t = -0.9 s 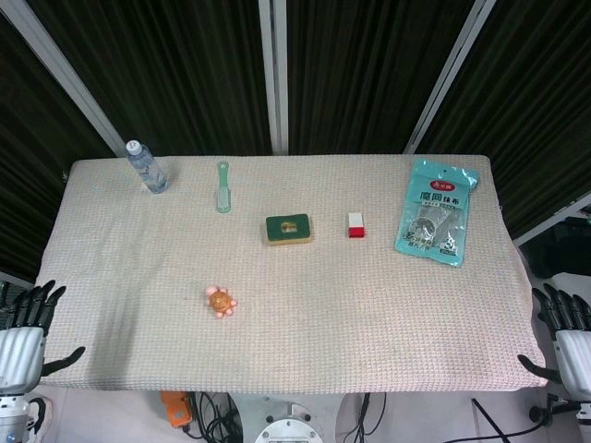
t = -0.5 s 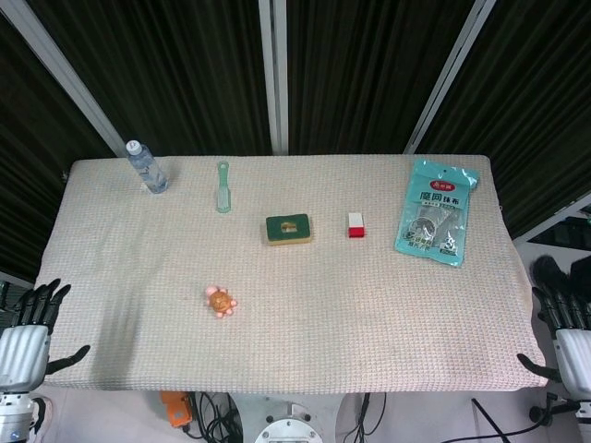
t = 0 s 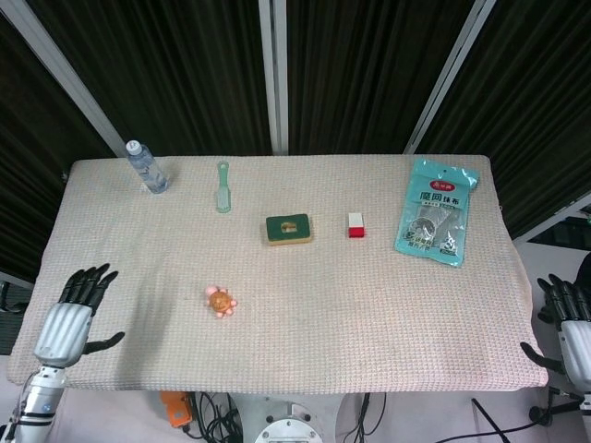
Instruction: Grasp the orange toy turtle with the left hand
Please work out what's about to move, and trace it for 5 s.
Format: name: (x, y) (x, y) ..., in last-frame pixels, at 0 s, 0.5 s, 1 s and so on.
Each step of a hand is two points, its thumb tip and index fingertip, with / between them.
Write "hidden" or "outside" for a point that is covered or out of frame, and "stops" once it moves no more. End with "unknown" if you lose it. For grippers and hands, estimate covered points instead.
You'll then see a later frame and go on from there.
orange toy turtle: (220, 301) (220, 301) (220, 301) (219, 302) (214, 301) (214, 300) (217, 297) (214, 298) (213, 300) (221, 291) (223, 289)
left robot hand: (124, 334)/(117, 272) (176, 317)/(188, 270) (209, 317)/(225, 282) (220, 316)/(232, 293) (220, 311)/(223, 296) (220, 310)/(223, 293) (217, 311)/(229, 283) (214, 308)/(218, 291) (212, 309)/(211, 296) (211, 307)/(218, 285) (213, 301)/(223, 276)
right robot hand: (522, 344)/(538, 280) (525, 343)/(542, 279) (532, 342)/(550, 279) (539, 342)/(561, 278) (538, 344)/(557, 281) (537, 344)/(556, 281) (536, 344)/(555, 282) stops

